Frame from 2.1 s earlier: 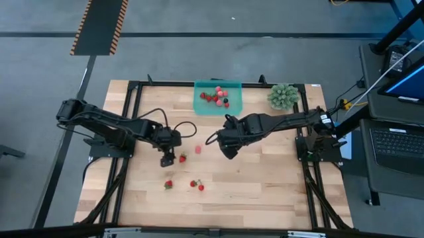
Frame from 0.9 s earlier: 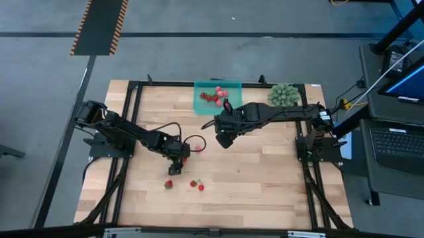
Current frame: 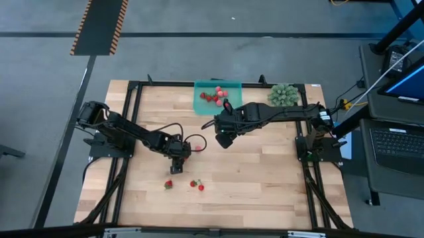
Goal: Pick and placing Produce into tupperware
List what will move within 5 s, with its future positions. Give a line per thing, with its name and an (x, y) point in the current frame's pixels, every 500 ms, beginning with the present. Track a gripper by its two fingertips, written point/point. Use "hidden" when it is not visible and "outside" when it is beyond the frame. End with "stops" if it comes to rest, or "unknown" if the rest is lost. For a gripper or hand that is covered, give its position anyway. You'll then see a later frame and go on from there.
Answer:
red strawberry: (184, 158) hidden (194, 121) (200, 95) (206, 93) (207, 93) hidden hidden hidden (210, 91) (210, 91)
robot's left gripper: (183, 156)/(183, 161) (185, 150)/(185, 155) (196, 119)/(197, 125) (203, 87)/(205, 92) (210, 88)/(212, 91) (207, 87)/(210, 90) (204, 87)/(207, 90) (203, 89)/(206, 92) (203, 90)/(207, 95) (202, 86)/(205, 92) (196, 91)/(199, 98)
robot's right gripper: (230, 131)/(235, 127) (232, 121)/(238, 117) (240, 113)/(246, 109) stops

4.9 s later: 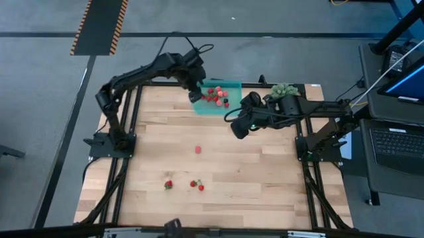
robot's left gripper: (197, 89)/(200, 95) (186, 103)/(187, 111) (173, 122)/(172, 130) (158, 142)/(157, 150) (156, 167)/(153, 175) (159, 175)/(157, 183) (162, 176)/(159, 185) (165, 179)/(161, 187) (169, 177)/(164, 184) (171, 179)/(163, 188) (174, 180)/(166, 189)
robot's right gripper: (239, 116)/(245, 111) (237, 116)/(243, 112) (237, 116)/(242, 112) (236, 116)/(242, 112) (235, 117)/(240, 112) (231, 120)/(237, 116) (244, 148)/(249, 143) (233, 163)/(236, 158) (228, 165)/(230, 159) stops

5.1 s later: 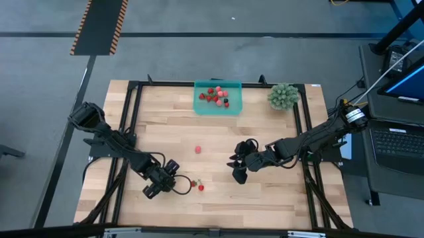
robot's left gripper: (174, 180)/(166, 189) (174, 180)/(166, 189) (172, 182)/(168, 187) (173, 180)/(171, 183) (175, 177)/(170, 185) (178, 179)/(172, 189) (180, 179)/(174, 189) (180, 179)/(175, 188) (180, 179)/(177, 185) (191, 163)/(189, 169) (210, 121)/(209, 127)

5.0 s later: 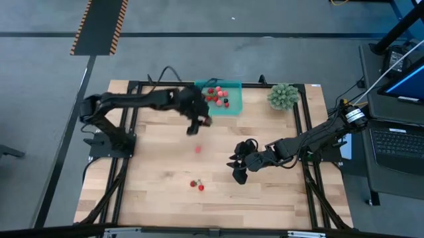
leafy red strawberry: (206, 121) (212, 98) (209, 97) (208, 98) (206, 100) stops
robot's left gripper: (210, 121)/(209, 127) (213, 101)/(213, 106) (206, 99)/(207, 103) (203, 97)/(205, 103) (205, 92)/(207, 99) (193, 101)/(194, 108) (172, 108)/(172, 115) (159, 123)/(159, 131) (163, 129)/(163, 137) stops
robot's right gripper: (227, 165)/(230, 159) (227, 165)/(230, 159) (228, 165)/(230, 159) (228, 165)/(230, 159) (228, 165)/(230, 159) (227, 165)/(229, 159) (221, 163)/(224, 157) (211, 181)/(212, 170) (204, 187)/(206, 176) (204, 193)/(205, 182) (202, 194)/(203, 183)

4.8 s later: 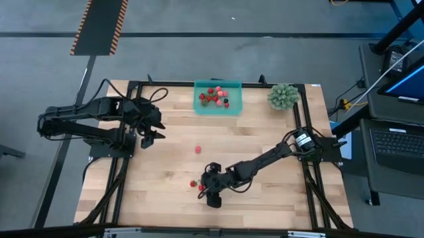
robot's left gripper: (165, 129)/(165, 137) (166, 128)/(166, 136) (165, 128)/(166, 136) (165, 128)/(166, 136) (165, 128)/(166, 136) (165, 128)/(166, 136) (165, 128)/(165, 136) (165, 128)/(166, 136) (166, 120)/(167, 129) (171, 118)/(172, 127) (171, 118)/(172, 127)
robot's right gripper: (203, 194)/(204, 183) (202, 193)/(203, 182) (201, 193)/(202, 182) (200, 190)/(202, 179) (201, 187)/(202, 179) (201, 185)/(202, 181) (199, 167)/(201, 162) (202, 127)/(205, 124) (217, 103)/(220, 100) (220, 98)/(222, 95) (228, 99)/(231, 96)

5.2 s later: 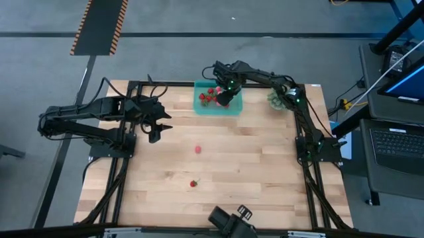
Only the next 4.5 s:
robot's left gripper: (171, 118)/(172, 127) (171, 118)/(172, 127) (171, 118)/(172, 127) (170, 119)/(171, 128) (170, 119)/(171, 128) (168, 120)/(169, 128) (162, 122)/(164, 130) (169, 131)/(170, 138) (174, 133)/(174, 141) (175, 133)/(175, 141)
robot's right gripper: (228, 100)/(231, 97) (228, 102)/(231, 98) (223, 94)/(229, 89) (226, 107)/(231, 102) (224, 131)/(226, 124) (215, 153)/(216, 145) (206, 155)/(210, 144) (216, 156)/(219, 146) (212, 176)/(213, 167) (194, 185)/(194, 175)

